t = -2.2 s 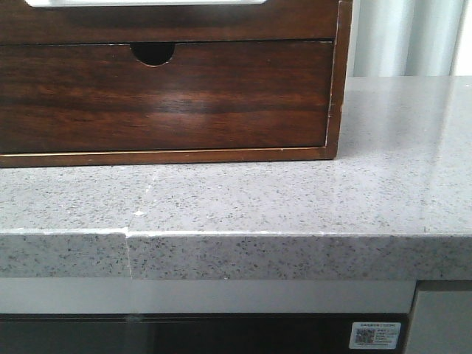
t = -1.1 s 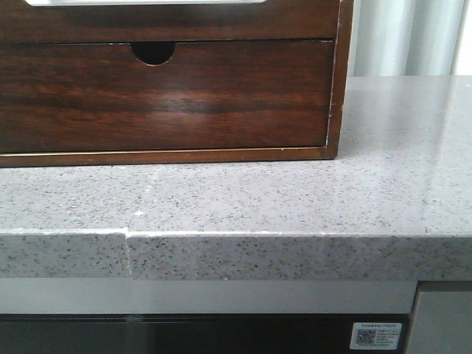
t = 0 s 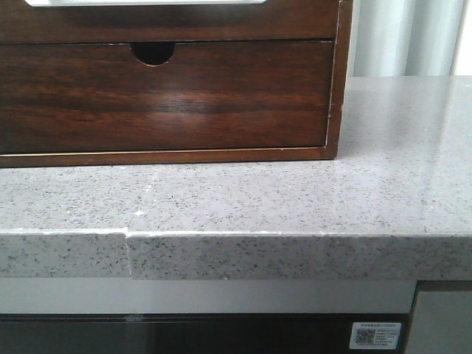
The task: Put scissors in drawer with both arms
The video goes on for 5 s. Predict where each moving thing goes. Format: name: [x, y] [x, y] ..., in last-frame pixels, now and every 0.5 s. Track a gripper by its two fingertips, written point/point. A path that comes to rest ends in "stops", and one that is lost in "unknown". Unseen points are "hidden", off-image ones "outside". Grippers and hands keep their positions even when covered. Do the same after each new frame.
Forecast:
wooden drawer with white handle: [168, 20] [168, 20] [168, 20] [168, 20] [168, 20] [168, 20] [168, 20] [168, 20] [168, 20] [174, 21] [192, 27]
left gripper: outside outside outside outside outside [41, 24]/[38, 31] [63, 31]/[63, 40] [81, 20]/[82, 29] [80, 3]/[81, 9] [75, 0]/[75, 4] outside

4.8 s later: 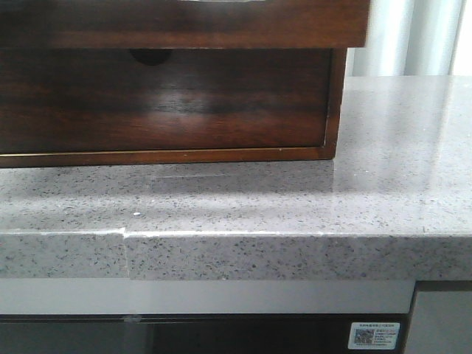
wooden drawer with white handle: [183, 24] [199, 33] [202, 39] stops

